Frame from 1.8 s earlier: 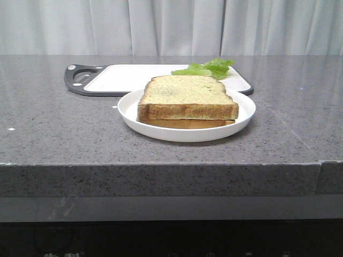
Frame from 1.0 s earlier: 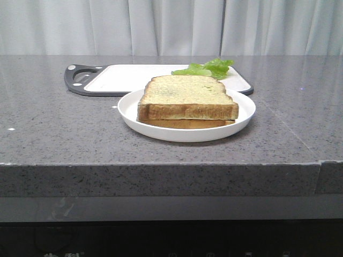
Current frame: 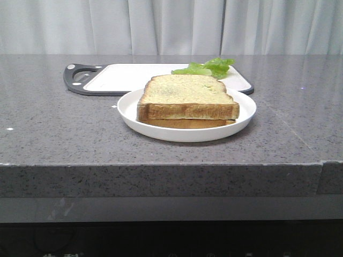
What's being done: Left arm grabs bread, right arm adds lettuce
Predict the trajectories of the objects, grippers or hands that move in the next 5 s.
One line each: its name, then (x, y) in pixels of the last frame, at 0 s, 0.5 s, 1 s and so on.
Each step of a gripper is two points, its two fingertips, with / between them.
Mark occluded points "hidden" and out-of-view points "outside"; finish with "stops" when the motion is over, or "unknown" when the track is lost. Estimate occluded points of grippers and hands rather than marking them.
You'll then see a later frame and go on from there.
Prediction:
thick bread slice: (188, 97) (188, 97) (188, 97) (188, 97) (188, 97) (188, 97) (188, 97) (192, 96) (149, 49) (69, 13) hidden
robot's left gripper: outside outside outside outside (62, 37)/(104, 9) (146, 89)/(187, 72) (158, 98)/(190, 86) (173, 91)/(177, 89) (158, 36)/(161, 34) outside outside

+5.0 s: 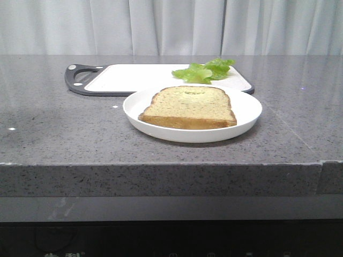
green lettuce leaf: (205, 71) (205, 71) (205, 71) (205, 71) (205, 71) (205, 71) (205, 71) (205, 70) (205, 69) (203, 41) (198, 8)
robot's right gripper: outside outside outside (243, 25)/(273, 29) (207, 48)/(230, 50) (208, 65)/(229, 64) (203, 63)/(223, 60) (204, 74)/(222, 71) (210, 67)/(213, 67) (208, 35)/(211, 35) outside

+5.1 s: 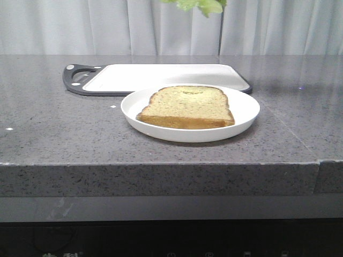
thick bread slice: hidden hidden hidden hidden hidden hidden hidden (33, 19) (163, 12) (185, 45) (191, 74)
green lettuce leaf: (197, 1) (208, 43) (193, 77) (191, 88) (190, 90) stops
robot's left gripper: outside outside outside outside outside outside outside outside outside (163, 47)/(165, 43) (171, 69)/(173, 65)
robot's right gripper: outside (217, 34)/(221, 35) (204, 67)/(209, 67) (198, 87)/(205, 88) (199, 62)/(225, 65) (248, 21)/(263, 23) outside outside outside stops

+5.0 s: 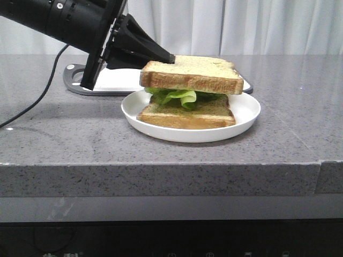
robot's left gripper: (171, 69)/(173, 65) (168, 78)/(171, 73) (161, 87)/(175, 63) (126, 66)/(140, 35) (113, 30)/(113, 28) (58, 24)/(58, 24) outside outside stops

